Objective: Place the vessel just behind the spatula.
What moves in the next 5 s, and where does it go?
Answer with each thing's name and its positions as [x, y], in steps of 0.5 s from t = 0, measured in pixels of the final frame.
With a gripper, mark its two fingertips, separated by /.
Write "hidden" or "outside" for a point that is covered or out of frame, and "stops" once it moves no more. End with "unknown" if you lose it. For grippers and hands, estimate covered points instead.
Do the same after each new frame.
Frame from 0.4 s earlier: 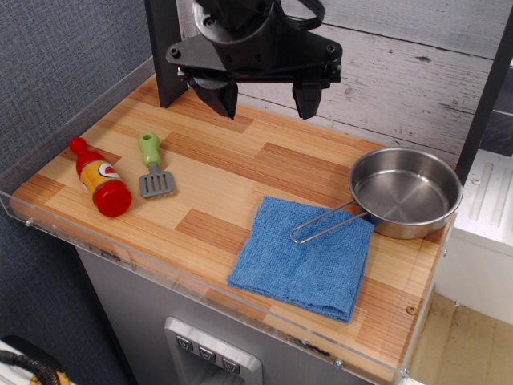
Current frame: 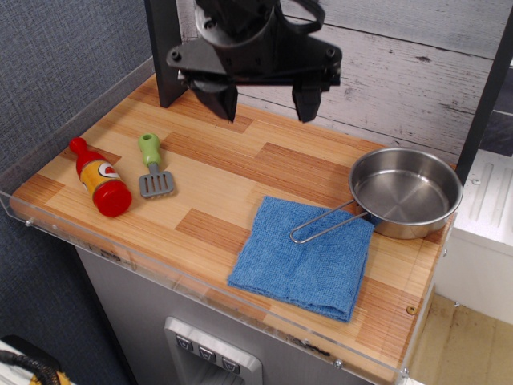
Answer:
steel pan with wire handle: [403, 193] [403, 193] [403, 193] [403, 193] [403, 193] [402, 194] [394, 195] [387, 195] [371, 159] [331, 93] [257, 73]
black robot gripper: [231, 121]/[305, 121] [248, 131]/[319, 132] [265, 141]/[333, 142] [285, 155]/[351, 158] [308, 172]/[371, 176] [326, 186]/[383, 191] [327, 188]/[364, 191] [327, 190]/[344, 192] [312, 150]/[325, 150] [267, 90]/[281, 89] [195, 73]/[208, 72]

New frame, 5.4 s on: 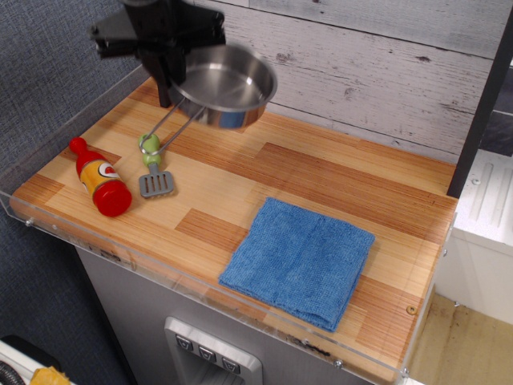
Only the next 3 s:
steel pan with wire handle: [224, 87] [224, 138] [227, 146] [222, 148] [219, 149] stops
green-handled grey spatula: [154, 167] [154, 167] [154, 167] [154, 167] [147, 168] [139, 169] [139, 169]
black robot gripper: [165, 86]/[178, 84] [172, 135]/[185, 134] [178, 153]/[191, 152] [169, 167]/[192, 161] [159, 160]/[198, 150] [148, 135]/[202, 122] [139, 88]/[196, 75]

